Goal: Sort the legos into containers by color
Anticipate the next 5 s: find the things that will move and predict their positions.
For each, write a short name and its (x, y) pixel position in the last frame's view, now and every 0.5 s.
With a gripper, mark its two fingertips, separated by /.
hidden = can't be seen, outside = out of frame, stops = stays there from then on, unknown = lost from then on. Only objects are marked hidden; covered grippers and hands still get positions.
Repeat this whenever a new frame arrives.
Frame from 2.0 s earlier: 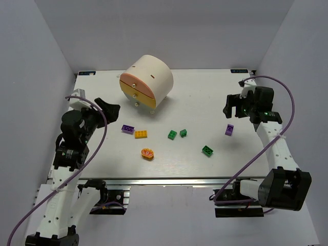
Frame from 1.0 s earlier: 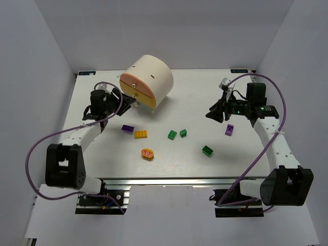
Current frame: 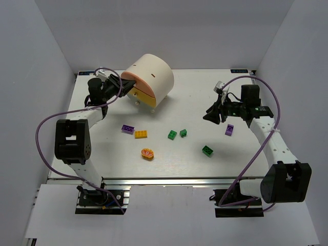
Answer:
salmon semicircular drawer: (141, 81) (137, 86) (135, 90) stops
purple lego brick: (229, 130) (229, 130) (229, 130) (229, 130) (229, 130) (224, 124) (213, 112) (202, 99) (156, 71) (146, 80) (144, 92)
robot's left gripper: (134, 84)/(135, 82) (129, 90)/(129, 87) (124, 103)/(128, 96) (115, 111)/(122, 102) (108, 135)/(116, 123) (109, 140)/(117, 128) (111, 144)/(119, 132) (115, 147)/(122, 135) (115, 145)/(123, 133) (116, 144)/(123, 132) (118, 138)/(124, 126)
robot's right gripper: (203, 117)/(206, 111) (202, 118)/(206, 111) (199, 122)/(204, 112) (200, 124)/(207, 115) (219, 120)/(235, 118) (224, 127)/(236, 128) (226, 128)/(232, 129) (202, 101)/(205, 97) (152, 72)/(154, 66) (138, 80)/(141, 74) (136, 83)/(141, 74)

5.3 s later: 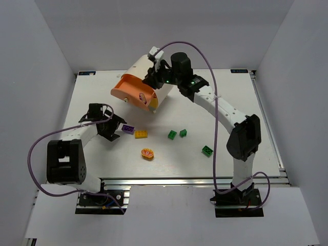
salmon semicircular drawer: (135, 91) (135, 91) (135, 91) (135, 91) (135, 91) (135, 91) (135, 91) (135, 91) (137, 88) (140, 84) (142, 82)
purple lego brick: (128, 129) (129, 129) (127, 127) (121, 111) (126, 90) (131, 89) (133, 93) (133, 93) (136, 89) hidden hidden
robot's left gripper: (119, 135)/(126, 123) (124, 131)/(130, 122) (126, 131)/(130, 126) (118, 109)/(122, 104) (125, 79)/(128, 75) (126, 81)/(131, 72) (117, 74)/(117, 74) (121, 103)/(121, 103) (123, 100)/(126, 96) (126, 95)/(132, 86) (131, 91)/(132, 90)
robot's right gripper: (143, 80)/(146, 77) (171, 88)/(177, 82) (179, 93)/(185, 87) (183, 106)/(183, 106) (183, 110)/(183, 110) (179, 118)/(181, 111) (162, 105)/(162, 105) (172, 97)/(172, 97) (175, 99)/(175, 99) (176, 99)/(176, 99) (178, 98)/(178, 98)

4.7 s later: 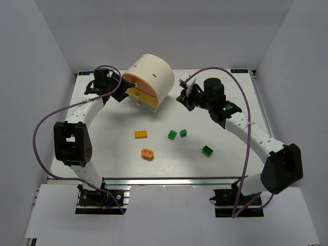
yellow drawer: (140, 94) (140, 94) (141, 94) (141, 94) (141, 96) (139, 100) stops
robot's left gripper: (128, 94)/(134, 86) (132, 94)/(133, 93) (135, 96)/(137, 92) (137, 96)/(138, 93) (137, 96)/(138, 94) (133, 108)/(134, 106) (130, 118)/(133, 113) (131, 114)/(134, 108) (133, 108)/(135, 104) (135, 106)/(137, 101) (136, 105)/(137, 102)

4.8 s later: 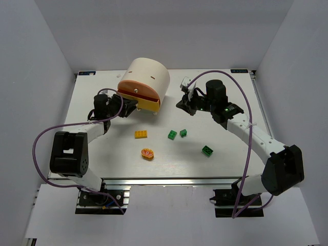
small green lego piece: (183, 133) (183, 133) (183, 133) (183, 133) (183, 133) (183, 133) (183, 133) (183, 133) (183, 134) (178, 125) (160, 108)
robot's left gripper: (136, 106)/(137, 102) (137, 104)/(138, 101) (135, 111)/(136, 108) (133, 115)/(135, 111) (129, 121)/(134, 111) (122, 129)/(126, 124) (118, 140)/(126, 132) (119, 140)/(127, 132) (120, 141)/(128, 133) (120, 141)/(128, 133) (124, 140)/(132, 133)
robot's right gripper: (176, 105)/(176, 105) (176, 105)/(176, 105) (176, 105)/(177, 105) (176, 105)/(177, 105) (174, 124)/(176, 112) (172, 132)/(174, 124) (183, 139)/(182, 129) (185, 138)/(182, 129) (183, 137)/(181, 128) (182, 136)/(182, 131) (153, 98)/(154, 91)

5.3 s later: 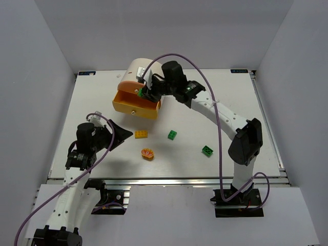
small green lego piece: (141, 93) (143, 98) (145, 103) (147, 107) stops
green lego brick: (172, 135) (172, 135) (172, 135) (172, 135) (172, 135) (172, 135) (172, 135) (172, 135) (170, 132) (156, 116) (144, 102)
robot's left gripper: (124, 139)/(132, 133) (124, 139)/(132, 132) (126, 137)/(133, 130) (135, 124)/(138, 122) (168, 115)/(177, 114) (173, 125)/(185, 129) (168, 128)/(179, 133) (169, 132)/(176, 135) (170, 133)/(176, 135) (168, 104)/(175, 104) (137, 105)/(141, 99)
robot's right gripper: (142, 96)/(143, 90) (141, 99)/(144, 92) (142, 103)/(146, 92) (161, 89)/(161, 89) (192, 103)/(201, 98) (207, 108)/(218, 106) (209, 116)/(220, 114) (209, 116)/(220, 114) (210, 116)/(219, 114) (214, 118)/(214, 118) (213, 119)/(213, 119)

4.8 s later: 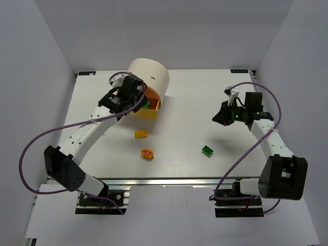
yellow drawer: (137, 105) (137, 105) (137, 105) (137, 105) (137, 105) (137, 105) (137, 105) (137, 105) (137, 105) (137, 105) (139, 98)
green lego brick: (146, 104) (142, 98) (146, 98) (149, 98) (150, 98) (150, 98) hidden hidden hidden hidden hidden
dark green lego brick: (208, 151) (208, 151) (208, 151) (208, 151) (207, 148) (184, 105) (146, 95) (145, 98) (147, 104) hidden hidden
robot's left gripper: (142, 103)/(147, 98) (138, 99)/(141, 93) (140, 99)/(144, 92) (131, 105)/(143, 97) (122, 132)/(134, 125) (123, 145)/(135, 136) stops
robot's right gripper: (213, 119)/(213, 119) (212, 122)/(214, 121) (205, 135)/(211, 128) (203, 152)/(209, 142) (209, 153)/(211, 149) (185, 111)/(187, 105) (148, 99)/(150, 93) (148, 102)/(152, 95) (145, 103)/(145, 103) (142, 116)/(142, 116) (144, 102)/(144, 102)

